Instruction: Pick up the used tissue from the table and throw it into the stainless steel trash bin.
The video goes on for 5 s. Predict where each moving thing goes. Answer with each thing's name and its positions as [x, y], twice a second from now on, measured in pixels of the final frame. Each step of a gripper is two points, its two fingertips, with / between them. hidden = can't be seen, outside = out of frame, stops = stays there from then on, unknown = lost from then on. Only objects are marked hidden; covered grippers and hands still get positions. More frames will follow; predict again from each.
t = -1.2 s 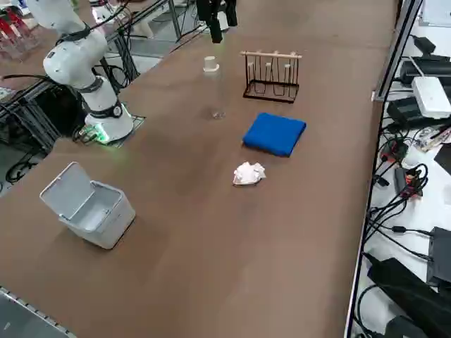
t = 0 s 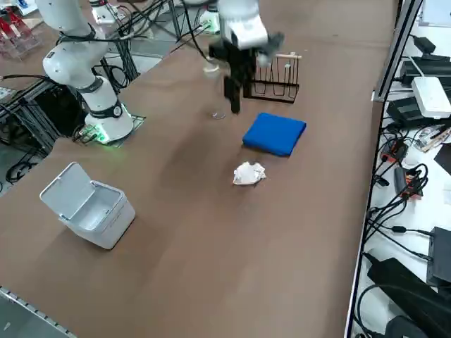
crumpled white tissue: [249, 173] [247, 173] [245, 173] [242, 173] [240, 169] [195, 169] [137, 171] [85, 193] [90, 201] [95, 209] [99, 219]
gripper: [236, 115]/[248, 99] [247, 161]/[253, 144] [241, 182]/[246, 166] [241, 185]/[246, 170] [241, 179]/[244, 172] [209, 176]/[212, 169] [136, 179]/[140, 173] [83, 196]/[87, 190] [77, 205]/[85, 193] [75, 207]/[93, 181] [91, 179]/[109, 152]

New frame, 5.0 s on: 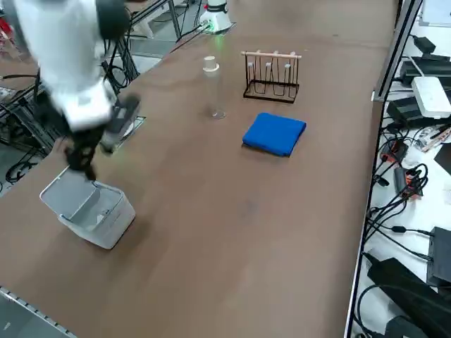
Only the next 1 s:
gripper: [91, 179]/[109, 152] [156, 105]/[168, 82] [201, 51]/[214, 32]

